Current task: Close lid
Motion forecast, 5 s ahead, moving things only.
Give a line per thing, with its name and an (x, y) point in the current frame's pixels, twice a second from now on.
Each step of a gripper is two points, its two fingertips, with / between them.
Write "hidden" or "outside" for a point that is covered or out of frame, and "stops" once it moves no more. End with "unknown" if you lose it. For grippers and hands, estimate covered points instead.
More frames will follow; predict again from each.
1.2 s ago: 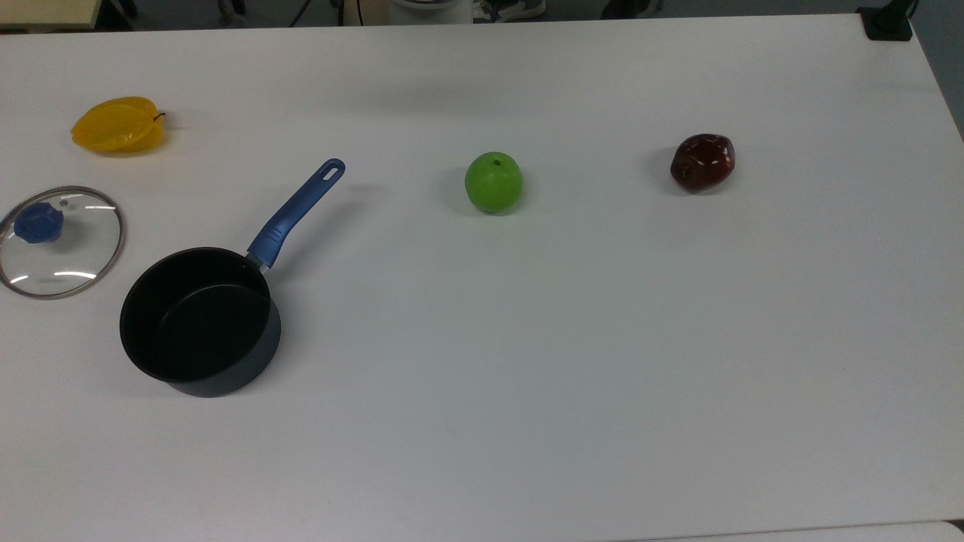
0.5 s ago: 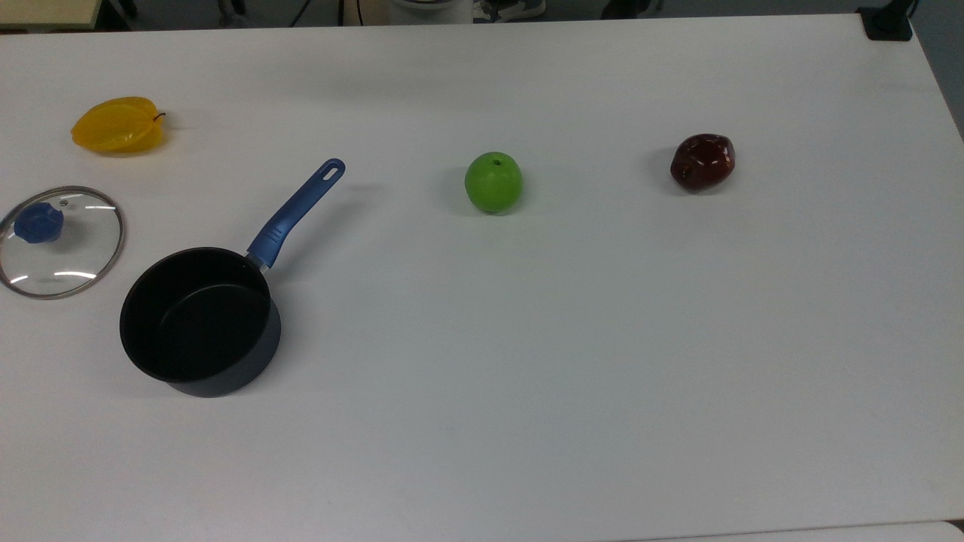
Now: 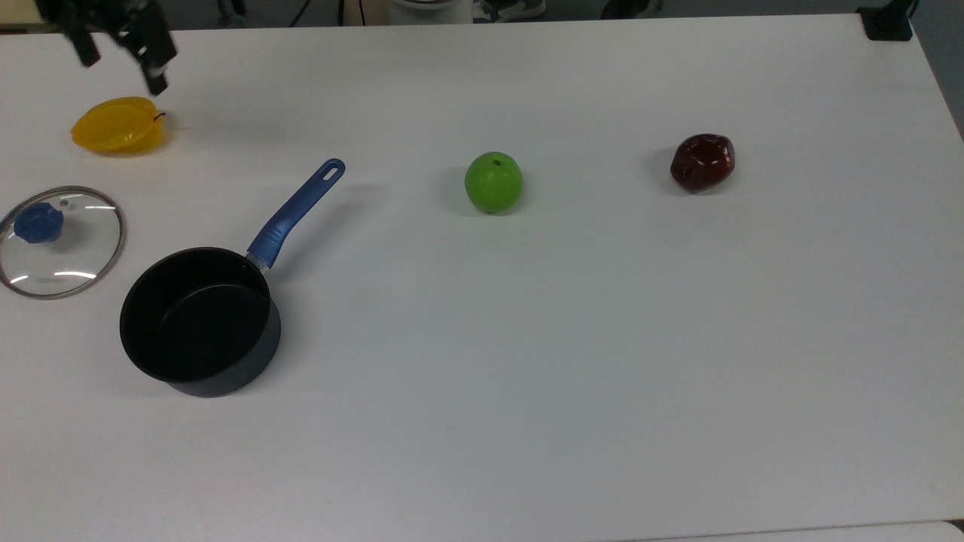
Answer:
glass lid with blue knob: (57, 242) (57, 242) (57, 242) (57, 242) (55, 241) (51, 241) (48, 240) (72, 243) (154, 278) (207, 303) (197, 310)
gripper: (93, 63)/(156, 89) (23, 141)/(70, 176) (8, 186)/(45, 224) (13, 201)/(50, 239) (17, 211)/(52, 246) (20, 219)/(47, 246) (13, 217)/(40, 244) (27, 217)/(56, 246) (139, 266)/(178, 292) (173, 284)/(213, 310) (158, 294)/(198, 321)

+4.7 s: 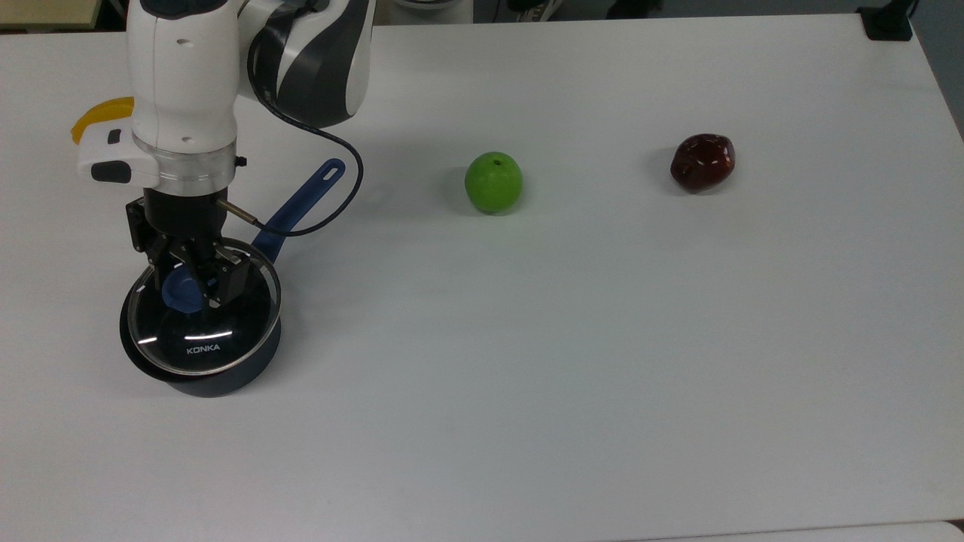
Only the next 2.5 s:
gripper: (168, 287)/(209, 314) (155, 295)/(196, 322) (152, 293)/(196, 323) (157, 257)/(217, 295) (245, 136)/(312, 163) (292, 57)/(365, 74)

